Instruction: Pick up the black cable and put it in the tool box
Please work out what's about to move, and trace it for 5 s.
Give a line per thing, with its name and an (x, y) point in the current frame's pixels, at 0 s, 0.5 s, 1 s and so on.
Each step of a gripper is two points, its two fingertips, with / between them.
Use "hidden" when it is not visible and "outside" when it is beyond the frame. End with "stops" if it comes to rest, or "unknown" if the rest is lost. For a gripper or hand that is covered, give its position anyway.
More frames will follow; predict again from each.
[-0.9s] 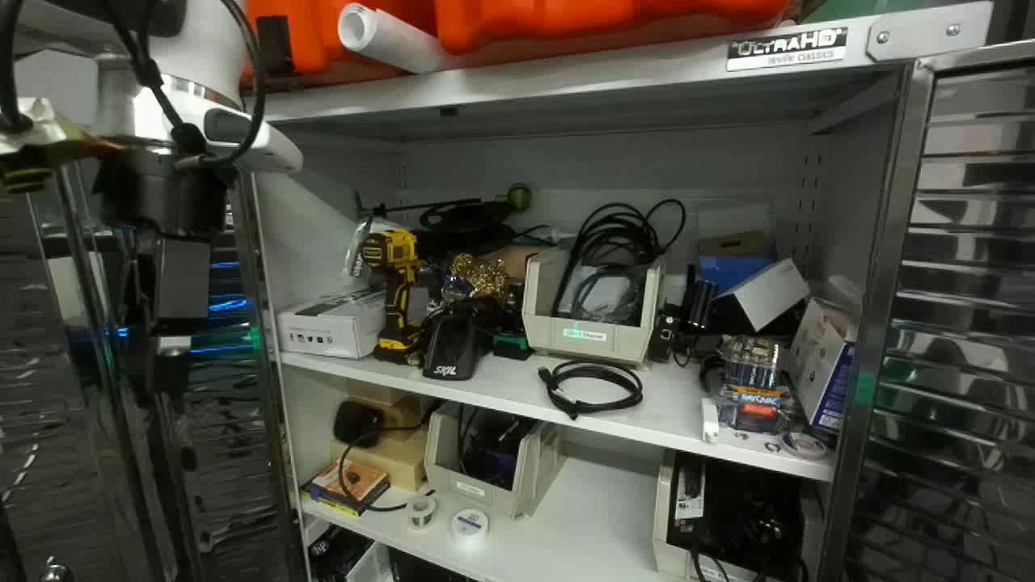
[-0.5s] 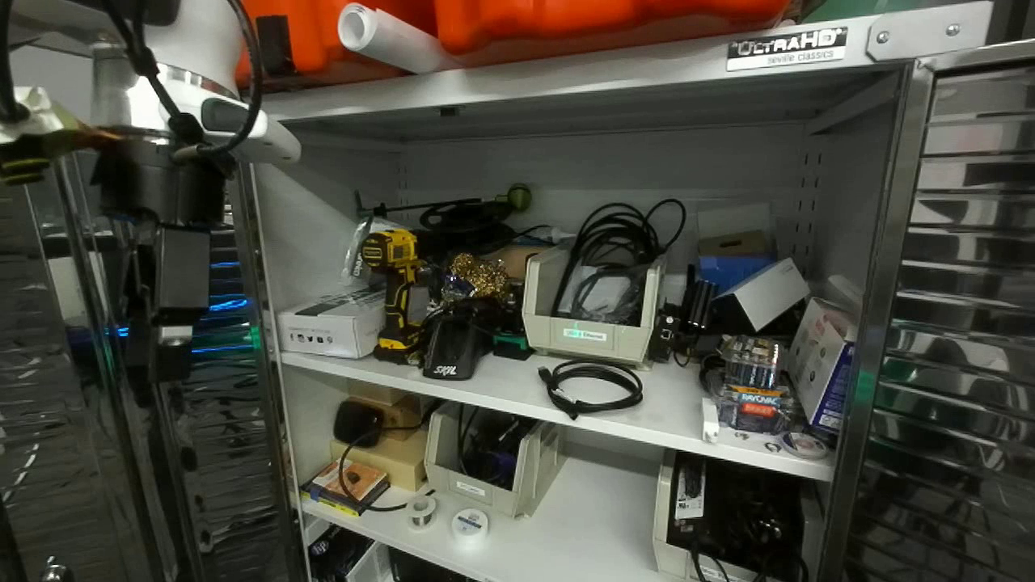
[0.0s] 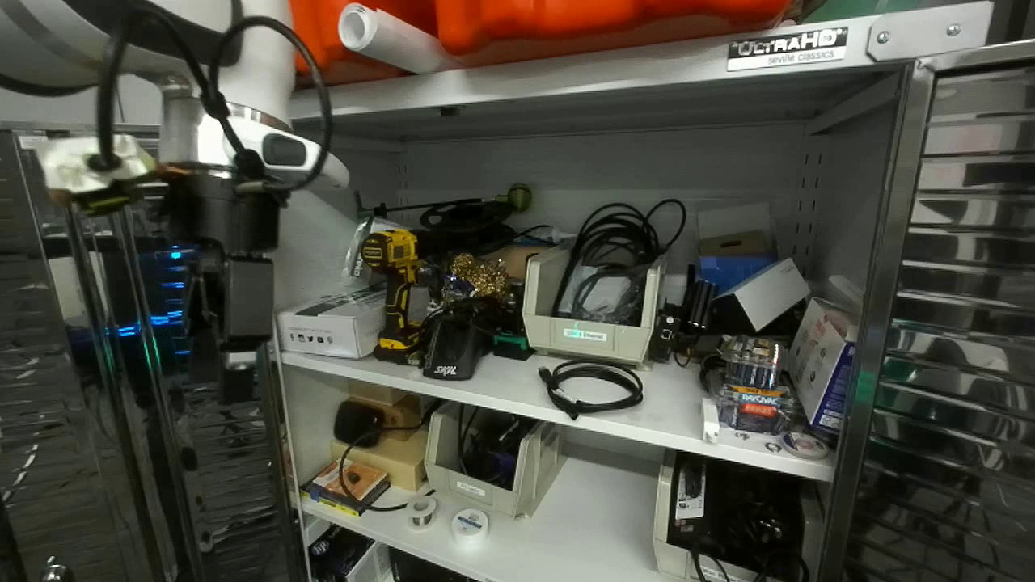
coiled black cable: (590, 388) (590, 388) (590, 388) (590, 388) (590, 388) (590, 388) (575, 386) (555, 384) (535, 382) (571, 357) (581, 310)
gripper: (237, 399)/(207, 381) (412, 446)/(377, 411) (531, 420)/(492, 385) (604, 402)/(568, 366) (646, 452)/(613, 411) (630, 437)/(608, 407) (607, 424)/(602, 417) (567, 446)/(563, 441) (547, 385)/(543, 380) (577, 340)/(573, 336) (581, 286)/(578, 283)

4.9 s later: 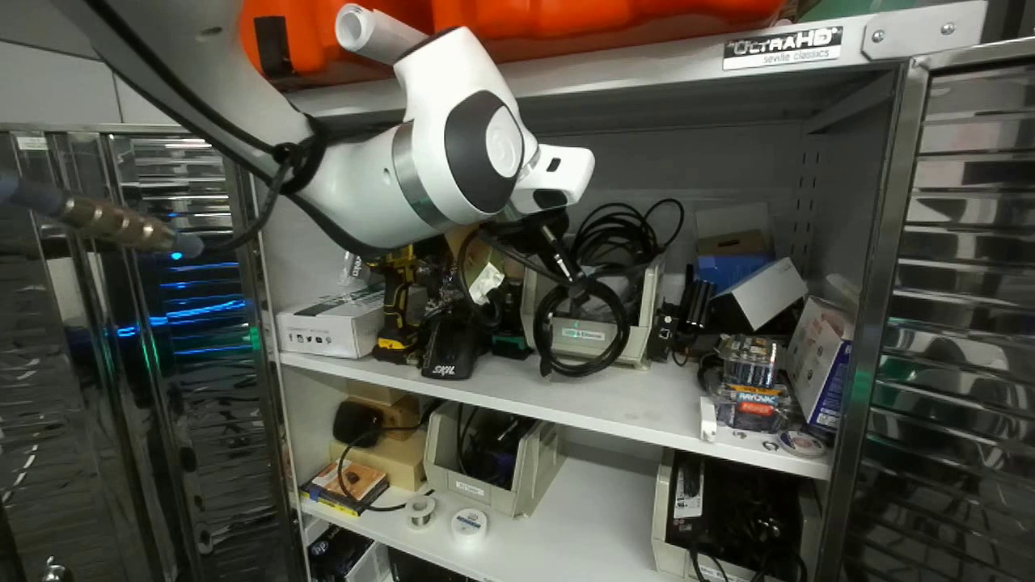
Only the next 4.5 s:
coiled black cable: (582, 328) (576, 258) (589, 253) (604, 266) (597, 275) stops
gripper: (583, 302)/(581, 298) (576, 230)/(573, 226) (589, 224)/(586, 221) (607, 242)/(604, 239) (587, 252)/(583, 247) (585, 267)/(564, 247) (560, 244)/(528, 217) (548, 261)/(513, 238) (549, 287)/(508, 276) (417, 348)/(375, 330)

